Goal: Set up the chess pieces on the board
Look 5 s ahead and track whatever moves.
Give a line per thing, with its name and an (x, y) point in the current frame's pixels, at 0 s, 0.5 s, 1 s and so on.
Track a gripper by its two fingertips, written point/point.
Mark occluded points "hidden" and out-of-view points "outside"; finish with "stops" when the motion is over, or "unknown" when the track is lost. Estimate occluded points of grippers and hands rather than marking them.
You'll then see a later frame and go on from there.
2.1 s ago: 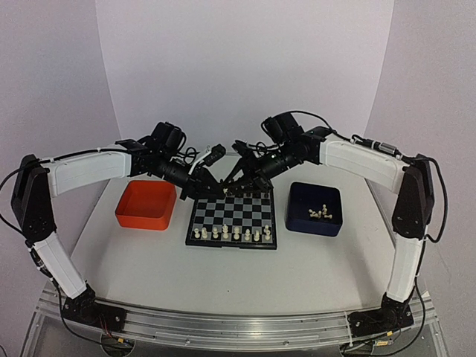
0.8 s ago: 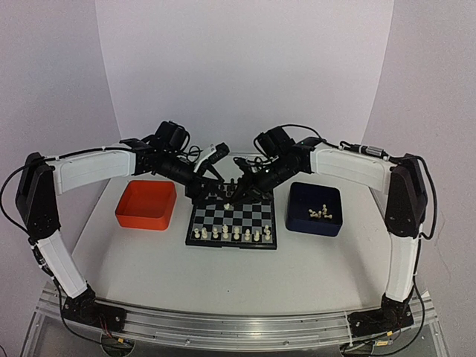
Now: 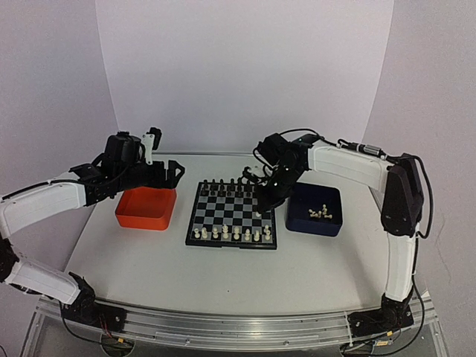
white pawn: (258, 214) hidden hidden hidden (257, 228) stops
left gripper: (178, 178)/(184, 169) (171, 176)/(178, 166) (167, 174)/(173, 164) (167, 175)/(173, 164) (168, 175)/(174, 164) (172, 176)/(178, 166) (183, 175)/(189, 166) (187, 173)/(193, 164) stops
right gripper: (260, 213)/(257, 211) (259, 222)/(256, 220) (259, 228)/(255, 226) (259, 228)/(255, 227) (260, 228)/(253, 226) (267, 214)/(256, 211) (317, 187)/(299, 187) (330, 203)/(318, 200) (329, 208)/(321, 205) stops

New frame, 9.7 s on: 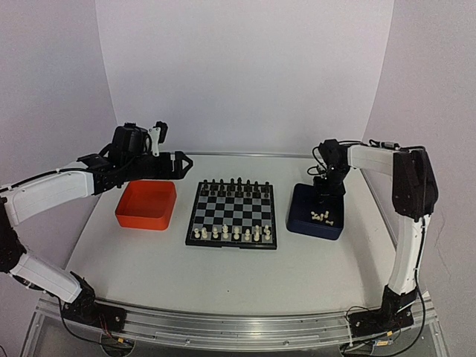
white pawn: (321, 202) (282, 187) hidden hidden hidden (239, 199) (245, 214) hidden hidden hidden hidden
left gripper: (187, 170)/(193, 162) (209, 160)/(211, 155) (238, 178)/(240, 172) (254, 189)/(256, 182) (255, 188)/(256, 184) (241, 196)/(243, 192) (245, 214)/(246, 210) (247, 226)/(248, 221) (247, 231)/(249, 226) (247, 230)/(251, 226) (248, 228)/(254, 225)
right gripper: (324, 201)/(320, 199) (277, 195)/(274, 192) (262, 191)/(260, 188) (255, 190)/(254, 187) (255, 195)/(252, 189) (272, 205)/(265, 195) (307, 205)/(300, 192) (317, 205)/(311, 190) (319, 204)/(313, 189) stops

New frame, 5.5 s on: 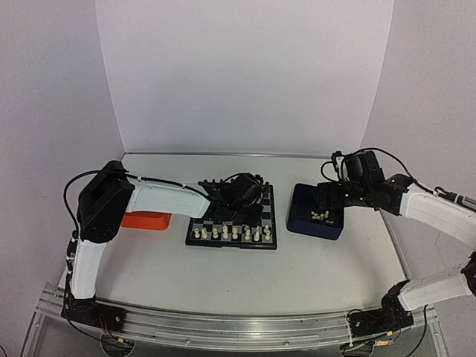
white pawn: (326, 215) (326, 215) (326, 215) (326, 215) (326, 215) (326, 214) (326, 210) (279, 200) (247, 212) (240, 224) (239, 227)
left gripper: (248, 225)/(258, 224) (241, 202)/(249, 195) (223, 179)/(230, 166) (224, 183)/(230, 170) (224, 183)/(230, 170) (224, 183)/(230, 170) (224, 186)/(230, 173) (218, 191)/(224, 178) (208, 194)/(213, 180) (203, 196)/(207, 182) (202, 196)/(207, 182)
right gripper: (322, 205)/(317, 190) (328, 205)/(320, 194) (331, 210)/(321, 205) (330, 215)/(322, 212) (328, 215)/(324, 213) (328, 214)/(324, 211) (329, 209)/(325, 207) (280, 199)/(277, 197) (249, 211)/(244, 209) (241, 223)/(237, 222) (241, 226)/(237, 225)

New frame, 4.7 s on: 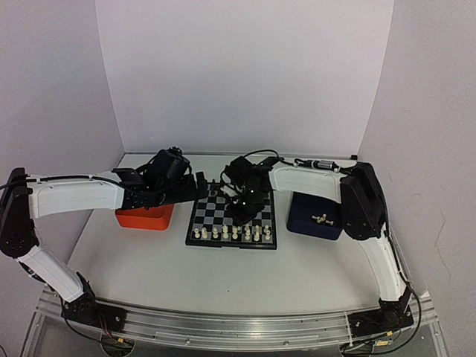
white pawn: (324, 218) (324, 218) (324, 218) (324, 218) (324, 218) (305, 207) (287, 196) (269, 184) (231, 210) (230, 220) (227, 225)
left gripper: (202, 196)/(207, 182) (202, 196)/(207, 182) (202, 196)/(207, 182) (195, 184)/(200, 170) (193, 172)/(197, 158) (191, 172)/(196, 158) (189, 173)/(194, 159) (187, 173)/(193, 160) (180, 177)/(185, 163) (178, 180)/(183, 167) (177, 180)/(181, 166)
right gripper: (241, 226)/(237, 225) (242, 226)/(237, 225) (240, 219)/(229, 217) (298, 183)/(283, 183) (329, 213)/(319, 209) (309, 203)/(301, 200) (290, 193)/(284, 191) (271, 183)/(266, 181) (233, 209)/(229, 208) (232, 219)/(228, 217) (229, 225)/(225, 223)

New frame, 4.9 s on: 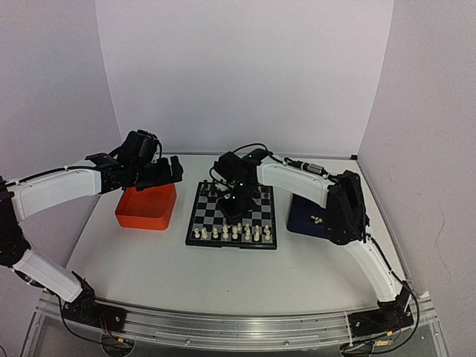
left gripper: (177, 180)/(181, 166) (177, 180)/(181, 166) (177, 180)/(181, 166) (177, 180)/(181, 166) (178, 178)/(183, 165) (183, 169)/(189, 156) (184, 154)/(190, 143) (183, 148)/(188, 138) (184, 147)/(190, 137) (187, 144)/(192, 135) (189, 143)/(194, 133)
right gripper: (229, 225)/(225, 223) (229, 225)/(225, 223) (230, 225)/(224, 222) (230, 225)/(223, 222) (233, 206)/(223, 203) (275, 185)/(260, 185) (321, 190)/(303, 189) (326, 202)/(311, 197) (321, 209)/(311, 204) (318, 215)/(310, 211) (316, 219)/(310, 216)

